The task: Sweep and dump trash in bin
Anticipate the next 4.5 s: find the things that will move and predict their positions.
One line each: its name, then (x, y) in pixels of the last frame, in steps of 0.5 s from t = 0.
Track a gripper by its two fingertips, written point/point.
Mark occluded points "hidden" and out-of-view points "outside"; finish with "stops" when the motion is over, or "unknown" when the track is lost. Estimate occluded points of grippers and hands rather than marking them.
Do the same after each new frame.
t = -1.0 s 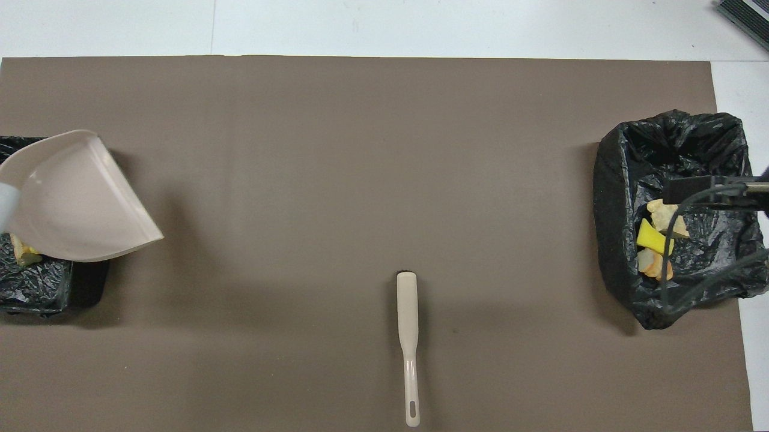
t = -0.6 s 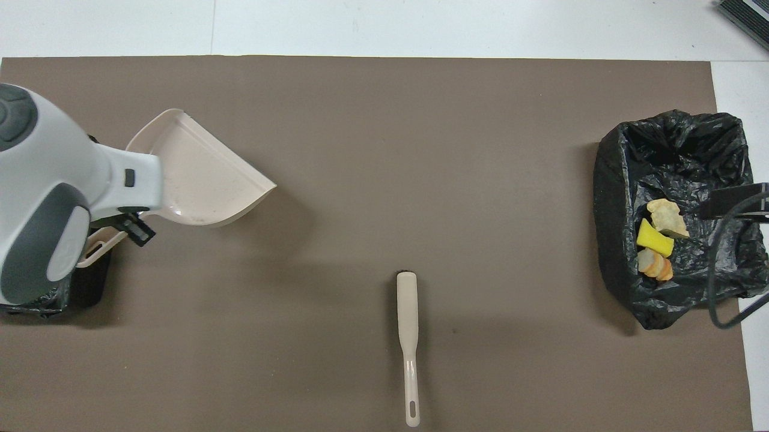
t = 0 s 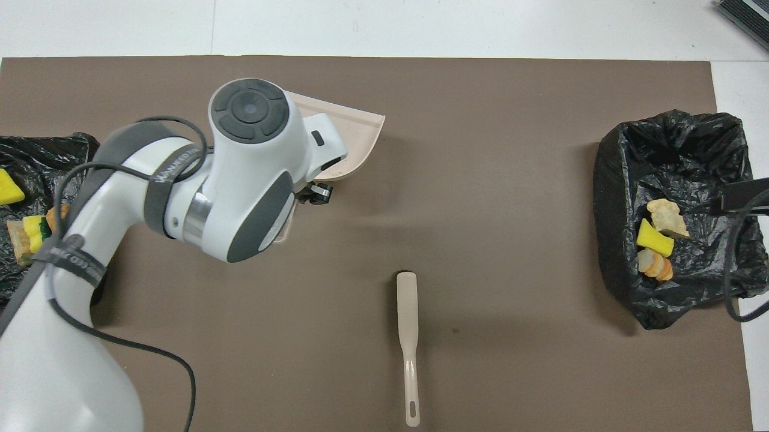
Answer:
beige dustpan: (322, 145) (366, 150) (392, 163) (398, 168) stops
robot's left gripper: (301, 196)/(285, 191) (366, 198)/(349, 197) (398, 206)/(383, 206) (405, 211)/(391, 211) (402, 187)/(356, 184) (295, 168)/(239, 160) (190, 174)/(125, 160) (110, 198)/(38, 184) (58, 210)/outside (24, 205)/outside

